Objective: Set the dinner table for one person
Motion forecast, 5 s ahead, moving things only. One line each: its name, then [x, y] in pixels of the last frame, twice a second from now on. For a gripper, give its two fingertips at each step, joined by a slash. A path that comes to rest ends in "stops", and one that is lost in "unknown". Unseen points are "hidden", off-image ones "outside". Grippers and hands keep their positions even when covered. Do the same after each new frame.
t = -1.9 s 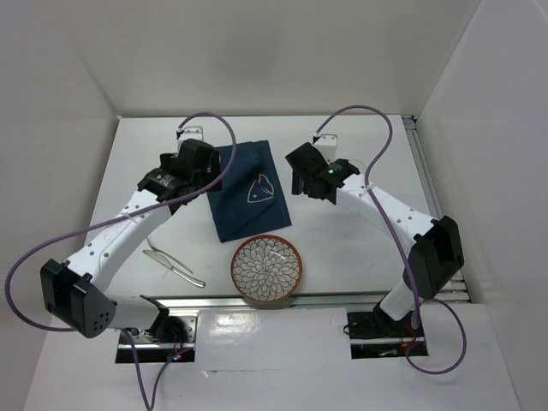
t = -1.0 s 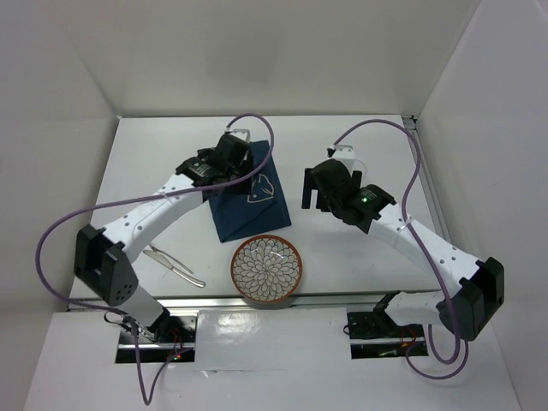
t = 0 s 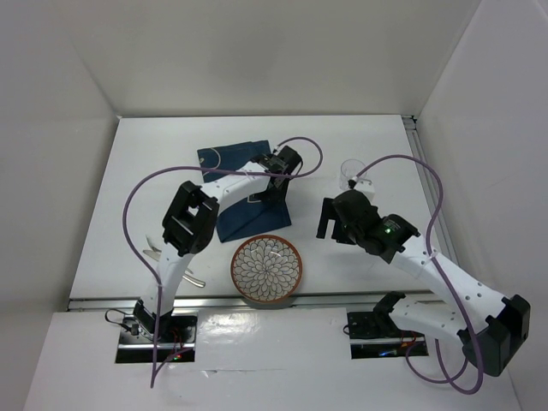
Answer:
blue cloth placemat: [244, 189] [246, 189] [248, 190] [248, 190] [251, 186] [252, 184] [248, 181] [226, 152] [224, 152] [253, 196] [253, 196]
robot's left gripper: [263, 200]/[275, 203] [261, 197]/[279, 202] [262, 200]/[281, 205] [268, 203]/[272, 204] [259, 185]/[259, 185] [224, 167]/[224, 167] [222, 177]/[222, 177] [189, 147]/[189, 147] [166, 149]/[166, 149] [167, 198]/[183, 185] [196, 216]/[196, 216]
robot's right gripper: [320, 229]/[350, 233] [319, 230]/[349, 235] [318, 232]/[347, 236] [317, 232]/[347, 236] [296, 230]/[319, 231] [290, 218]/[308, 225] [283, 208]/[295, 217] [285, 164]/[285, 164] [306, 147]/[306, 147] [305, 191]/[326, 202] [291, 199]/[291, 199]

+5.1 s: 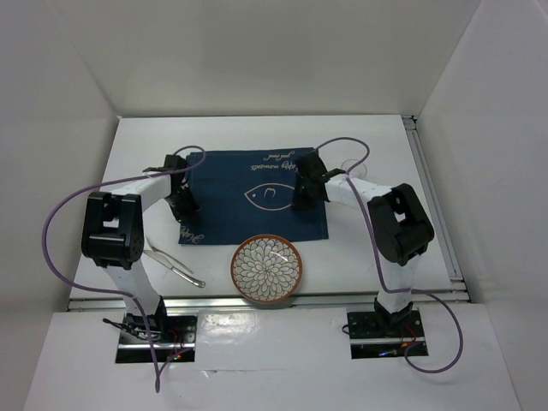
blue cloth placemat: [253, 196] [259, 196] [264, 197] stops
patterned plate with orange rim: [266, 269] [266, 269] [266, 269] [266, 269] [266, 269] [266, 269] [266, 268] [268, 241] [270, 188] stops
robot's left gripper: [198, 224]/[198, 224] [204, 223]/[204, 223] [210, 223]/[210, 223] [205, 214]/[208, 213] [208, 235]/[230, 230] [223, 264]/[242, 259] [237, 271]/[241, 270] [236, 243]/[236, 243] [244, 193]/[244, 193] [246, 196]/[246, 196] [245, 199]/[248, 197]
robot's right gripper: [294, 208]/[294, 208] [303, 215]/[303, 215] [307, 217]/[307, 217] [311, 214]/[314, 215] [304, 178]/[322, 183] [309, 189]/[329, 195] [309, 189]/[329, 196] [313, 192]/[333, 198] [326, 189]/[350, 197] [330, 193]/[354, 200] [329, 194]/[354, 202]

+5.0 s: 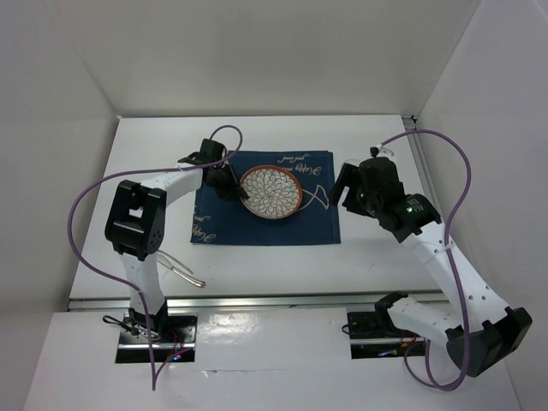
clear drinking glass: [353, 176] [353, 176] [353, 176] [352, 170] [341, 150] [317, 152] stops
robot's left gripper: [245, 199]/[248, 197] [224, 203]/[243, 193] [205, 183]/[226, 173] [202, 195]/[223, 186] [200, 197]/[221, 188] [189, 207]/[211, 198] [187, 220]/[208, 211] [176, 235]/[188, 227] [159, 257]/[169, 248] [165, 256]/[172, 249] [168, 257]/[173, 251]
robot's right gripper: [329, 194]/[354, 202] [331, 195]/[354, 206] [358, 171]/[375, 184] [362, 172]/[364, 174] [352, 141]/[352, 141] [330, 156]/[331, 156] [319, 149]/[333, 154] [321, 138]/[344, 146] [330, 155]/[355, 163] [329, 167]/[353, 174] [327, 172]/[352, 180]

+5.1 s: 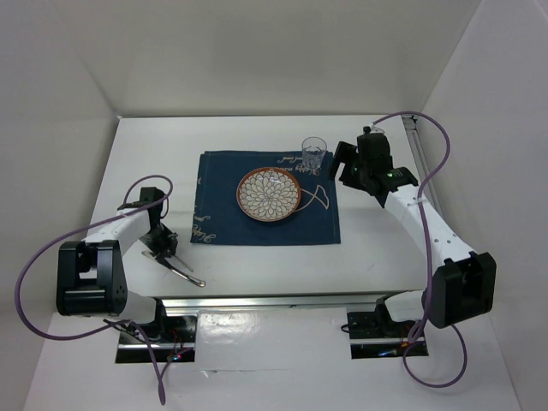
silver fork: [170, 253] [181, 235] [218, 208] [220, 203] stops
silver table knife: [174, 269] [174, 269] [174, 269] [174, 269] [174, 269] [174, 269] [174, 269] [174, 267] [176, 265] [181, 262] [217, 227]
robot's left gripper: [169, 255]/[172, 252] [173, 223]/[173, 222] [219, 205]/[219, 205] [220, 203]/[221, 203] [213, 200]/[225, 199] [137, 160]/[148, 153] [106, 171]/[118, 161] [107, 173]/[119, 163] [110, 173]/[122, 164] stops
robot's right gripper: [327, 173]/[352, 180] [328, 172]/[352, 180] [332, 174]/[356, 183] [333, 179]/[357, 188] [331, 180]/[356, 188] [240, 224]/[262, 213] [174, 281]/[187, 260] [178, 275]/[186, 262] [184, 271]/[186, 268] [195, 268]/[197, 264] [204, 229]/[207, 226]

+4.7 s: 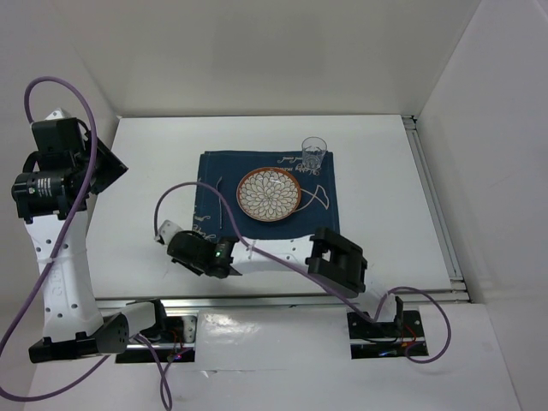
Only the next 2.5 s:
silver table knife: [184, 259] [238, 209] [301, 207] [324, 203] [315, 197] [316, 200]
robot's left gripper: [112, 174]/[124, 165] [117, 176]/[128, 167] [128, 179]/[138, 171] [130, 180]/[140, 171] stops
robot's right gripper: [193, 259]/[195, 256] [238, 216]/[241, 215] [319, 215]/[323, 216] [319, 207]/[323, 208] [314, 200]/[318, 201] [309, 189]/[335, 195]

